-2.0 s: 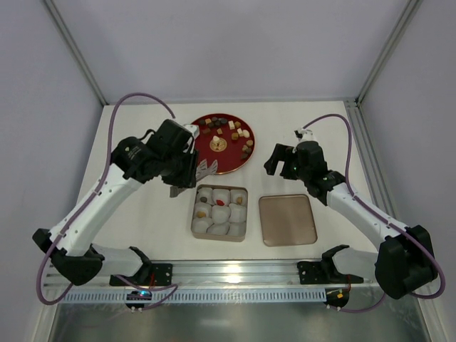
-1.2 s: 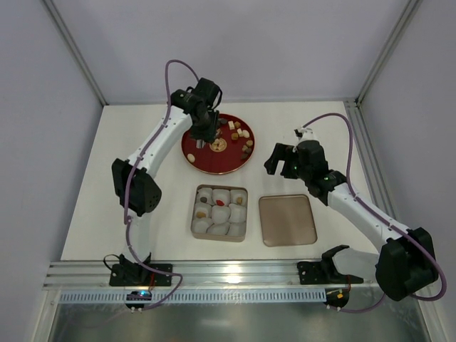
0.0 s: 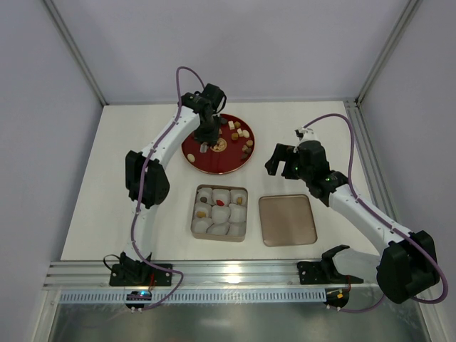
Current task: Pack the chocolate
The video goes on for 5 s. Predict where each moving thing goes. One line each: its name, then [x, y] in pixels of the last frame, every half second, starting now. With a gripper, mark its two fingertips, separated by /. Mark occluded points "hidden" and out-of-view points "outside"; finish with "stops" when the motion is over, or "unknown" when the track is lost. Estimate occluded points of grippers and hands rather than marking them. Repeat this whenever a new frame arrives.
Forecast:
metal tongs: [209, 142] [209, 142] [207, 143] [205, 148] [204, 156] [204, 169] [201, 186] [196, 205] [198, 217] stops
robot's left gripper: [205, 146]/[213, 147] [206, 146]/[212, 147] [204, 147]/[211, 148] [202, 153]/[209, 154] [200, 157]/[206, 158] [199, 172]/[206, 173] [195, 188]/[202, 190] [189, 210]/[196, 212] [192, 221]/[199, 223] [194, 221]/[202, 223] [194, 221]/[202, 224]

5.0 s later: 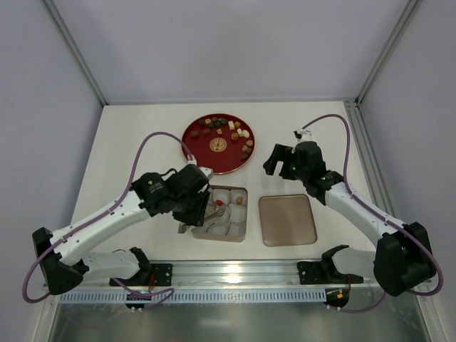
metal tongs: [202, 217] [203, 215] [209, 177] [211, 137] [206, 128] [202, 129] [201, 132] [201, 135] [200, 141] [198, 147] [197, 151]
brown rectangular chocolate: [206, 131] [206, 131] hidden hidden hidden hidden hidden hidden hidden hidden [207, 147]
robot's left gripper: [194, 221]/[202, 224] [195, 219]/[203, 221] [202, 173]/[212, 174] [208, 136]/[217, 137] [198, 133]/[207, 134] [195, 132]/[204, 133] [196, 137]/[204, 139] [197, 139]/[205, 141] [197, 145]/[204, 146] [193, 150]/[199, 151] [192, 153]/[198, 154]

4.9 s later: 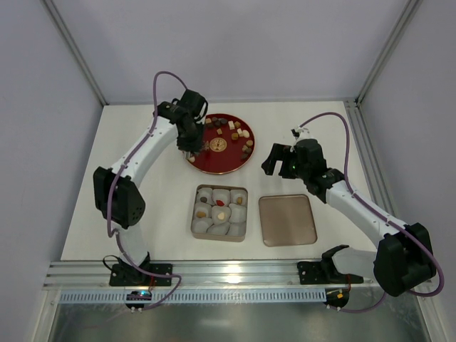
metal tongs: [197, 150] [200, 161] [208, 190] [213, 214] [216, 219] [218, 221] [218, 220] [197, 191] [164, 149] [147, 144] [146, 157]
brown rectangular chocolate: [207, 146] [214, 153] [227, 179] [234, 203] [236, 208] [237, 214] stops
robot's left gripper: [193, 153]/[198, 154] [195, 165]/[201, 167] [202, 196]/[208, 198] [209, 219]/[215, 222] [213, 222]/[219, 225] [212, 224]/[219, 227] [211, 224]/[219, 228] [207, 208]/[216, 211] [152, 151]/[160, 148] [146, 153]/[156, 149] [144, 167]/[156, 163]

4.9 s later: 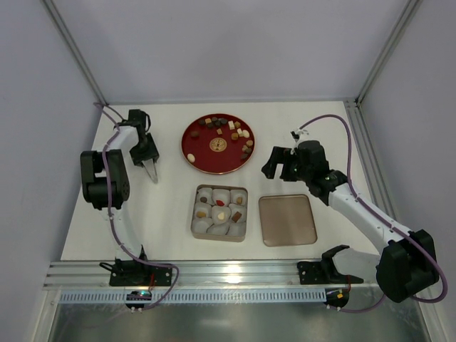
robot's left gripper: [144, 166]/[155, 162] [142, 169]/[160, 162] [136, 156]/[157, 148] [154, 148]/[175, 143] [160, 164]/[181, 159] [167, 167]/[186, 164] [193, 189]/[212, 189] [227, 199]/[242, 201] [249, 205]/[263, 207] [257, 212]/[270, 213] [266, 210]/[277, 211]
robot's right gripper: [263, 169]/[285, 170] [266, 173]/[289, 174] [269, 180]/[288, 181] [263, 203]/[270, 202] [264, 203]/[271, 203] [259, 203]/[264, 203] [259, 205]/[260, 205] [260, 197]/[261, 197] [262, 193]/[262, 193] stops

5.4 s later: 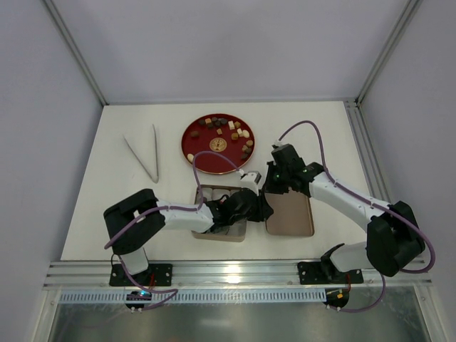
tan square tin lid: [289, 210] [289, 215] [290, 218] [286, 214] [278, 205] [261, 187] [252, 180] stops
robot's left gripper: [269, 210]/[273, 211] [270, 209]/[272, 209] [272, 207]/[274, 207] [270, 208]/[272, 208] [259, 194]/[260, 194] [238, 172]/[239, 172] [231, 177]/[232, 176] [230, 176]/[231, 175] [230, 173]/[231, 173] [220, 167]/[236, 159] [184, 139]/[200, 129]
robot's right gripper: [262, 190]/[263, 190] [260, 186]/[274, 188] [263, 182]/[285, 185] [272, 169]/[295, 174] [280, 167]/[304, 168] [249, 198]/[270, 181] [237, 204]/[251, 185] [243, 198]/[249, 188] [245, 192]/[246, 190] [246, 190]/[247, 188] [249, 189]/[250, 186]

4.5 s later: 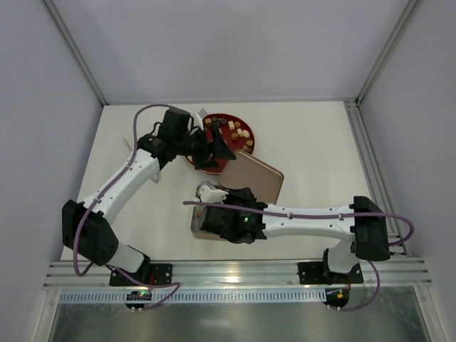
tan square tin lid: [252, 179] [252, 177] [254, 159] [228, 184] [223, 193] [221, 200] [221, 204] stops
robot's left gripper: [219, 165]/[235, 157] [181, 138]/[197, 128] [167, 157]/[183, 149] [168, 179]/[184, 171] [176, 189]/[192, 182] [179, 194]/[195, 186] [181, 197]/[196, 190] [185, 201]/[200, 194] [189, 200]/[204, 195] [193, 202]/[208, 197] [197, 203]/[211, 199]
robot's right gripper: [246, 190]/[247, 188] [249, 187]/[251, 185] [253, 154]/[255, 154] [236, 183]/[237, 184] [234, 186]/[234, 188] [231, 197]/[231, 199] [231, 200]/[232, 203] [233, 200]/[234, 204] [238, 203]/[240, 206] [244, 207]/[248, 210] [250, 207]/[255, 210]

